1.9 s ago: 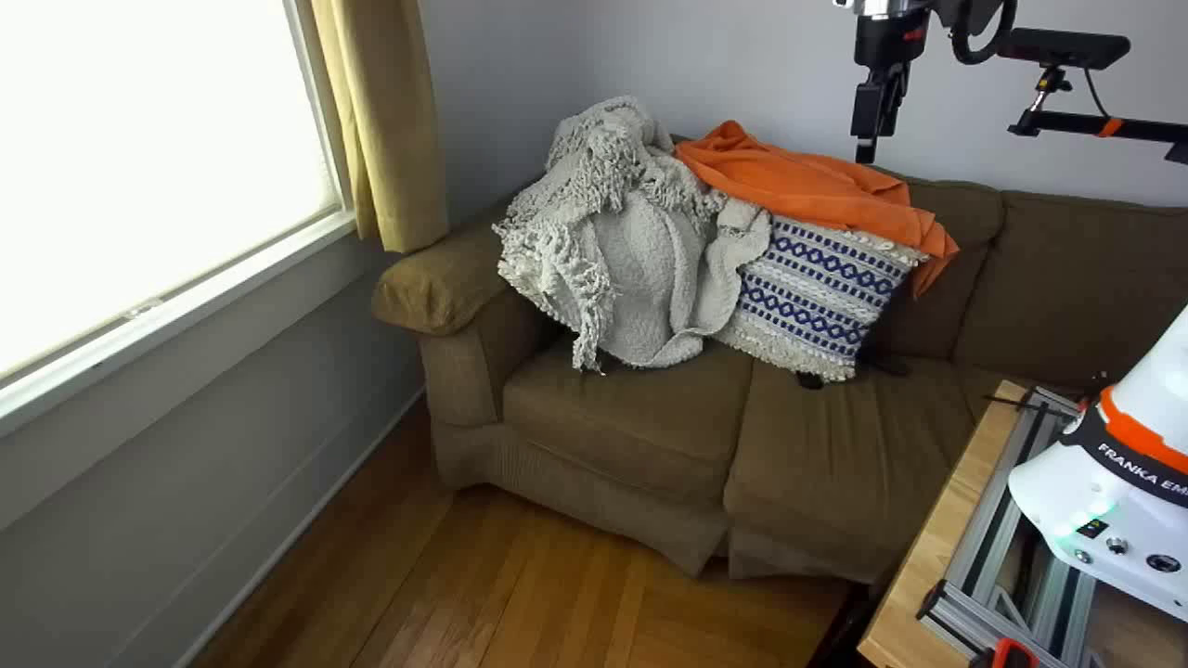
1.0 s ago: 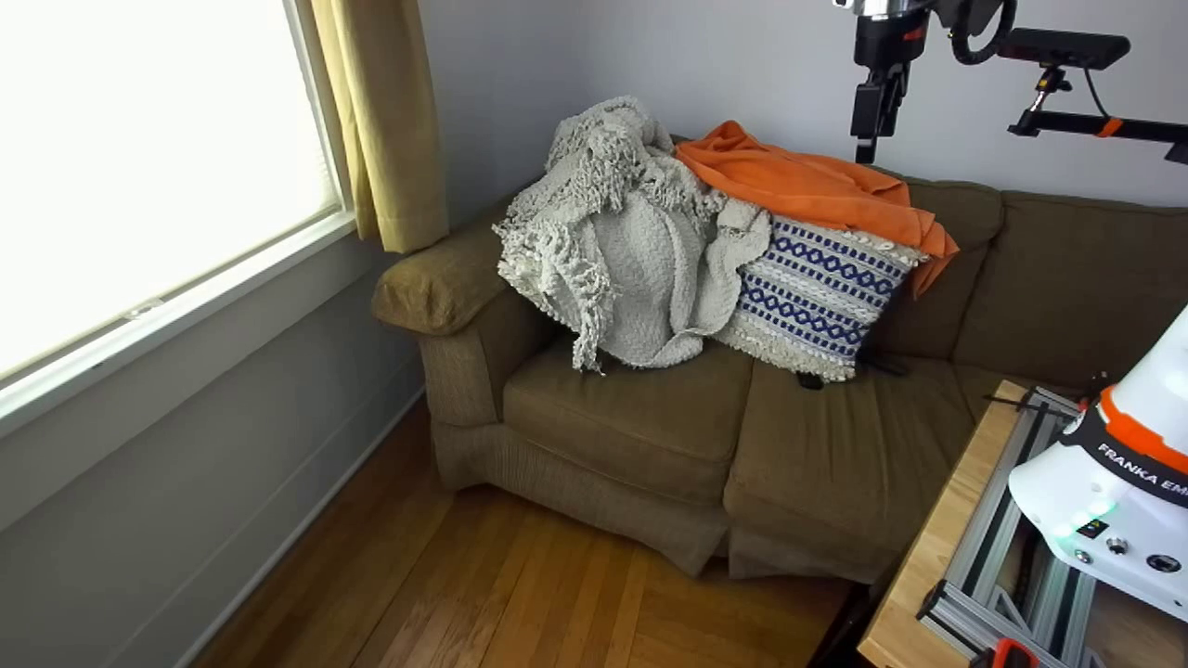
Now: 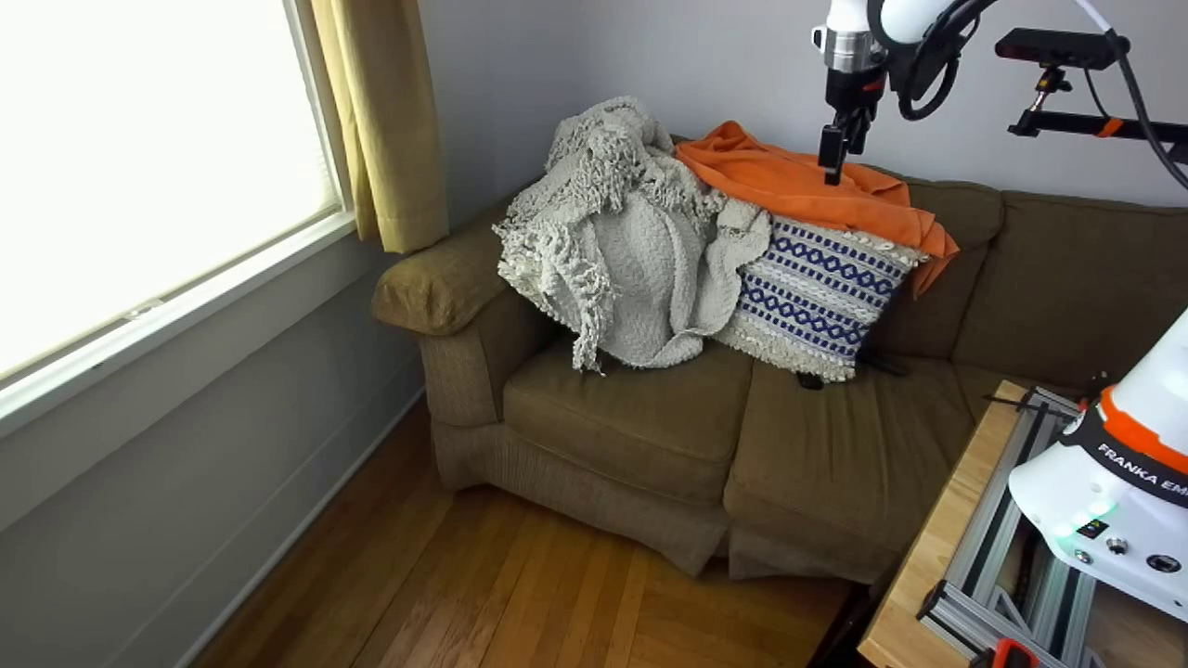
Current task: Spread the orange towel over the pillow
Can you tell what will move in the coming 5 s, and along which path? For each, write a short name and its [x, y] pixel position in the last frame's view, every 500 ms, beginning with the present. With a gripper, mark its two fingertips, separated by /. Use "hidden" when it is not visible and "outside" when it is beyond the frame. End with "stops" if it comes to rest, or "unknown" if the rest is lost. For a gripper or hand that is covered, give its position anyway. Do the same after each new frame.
gripper: [855, 153]/[834, 182] [841, 175]/[822, 209] [849, 187]/[832, 222] [867, 193]/[851, 228] [866, 192]/[850, 227] [869, 194]/[854, 228] [868, 204]/[854, 237] [870, 199]/[856, 232] [863, 200]/[854, 232] [859, 206]/[856, 234] [869, 206]/[869, 225]

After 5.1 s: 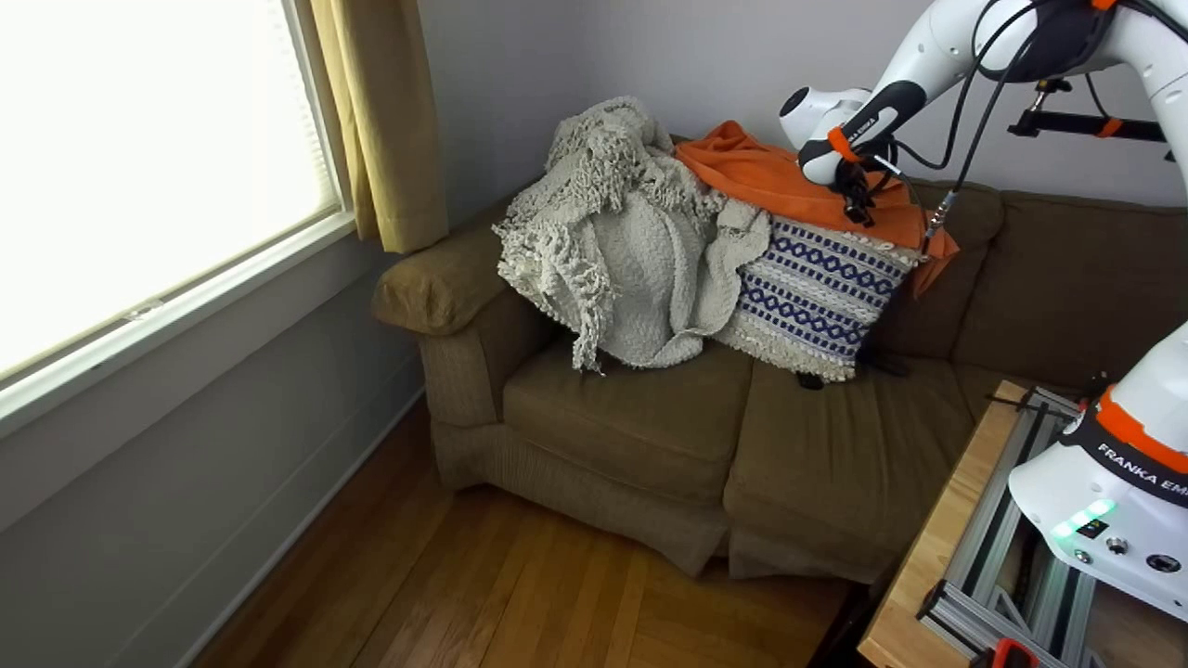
gripper: [870, 207]/[870, 225] [870, 221]/[870, 223] [862, 226]/[861, 232] [844, 237]/[827, 259] [837, 247]/[810, 273] [832, 245]/[805, 270] [829, 249]/[802, 272] [826, 251]/[809, 264] [832, 242]/[812, 257] [834, 238]/[823, 247] [826, 243]/[825, 244]

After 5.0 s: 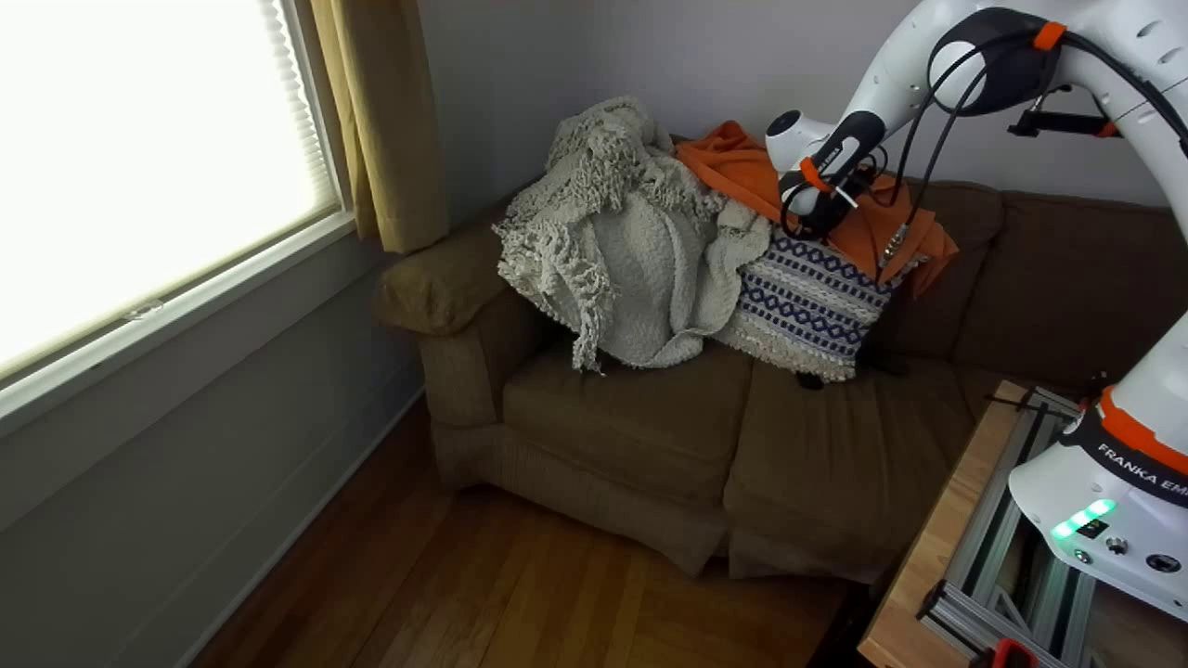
orange towel: [826, 204] [826, 200] [827, 200] [829, 197] [831, 197] [832, 197] [827, 205] [807, 244] [798, 260] stops
gripper: [826, 243]/[825, 244] [827, 224]/[827, 225] [823, 186]/[823, 187] [826, 174]/[825, 175] [843, 173]/[843, 174] [839, 175]/[840, 175] [810, 177]/[810, 177] [800, 189]/[808, 193] [799, 156]/[819, 176] [855, 159]/[879, 179] [892, 146]/[902, 164]

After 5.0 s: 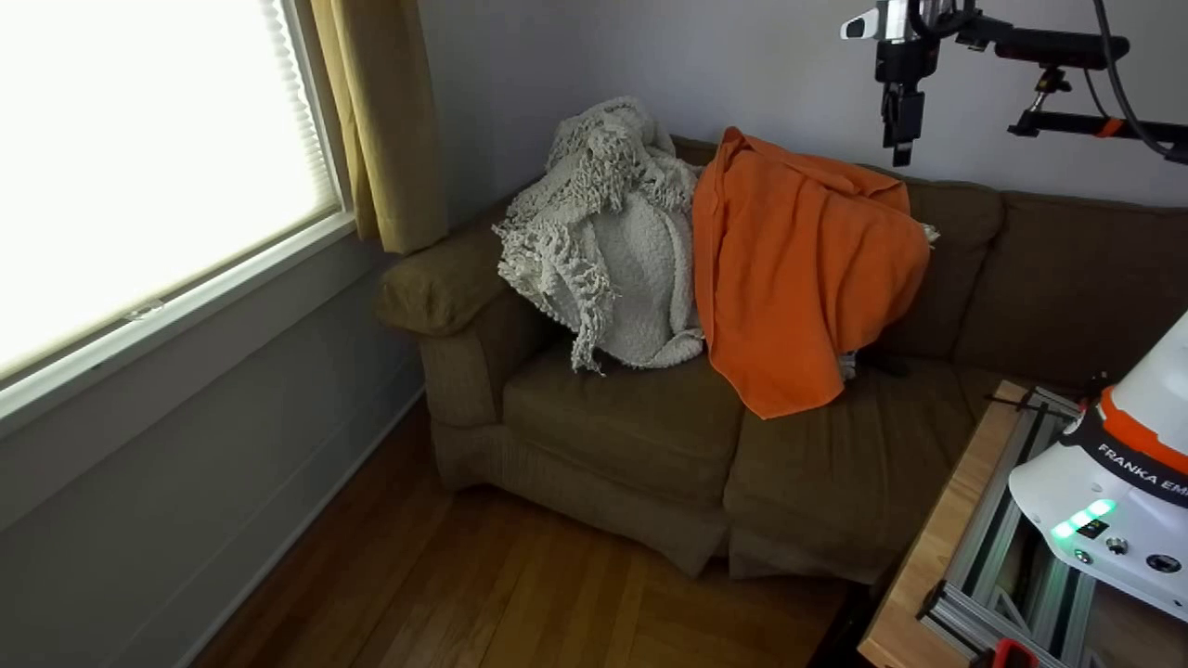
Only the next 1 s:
gripper: [892, 146]/[902, 164] [936, 89]/[921, 112] [948, 56]/[921, 78]

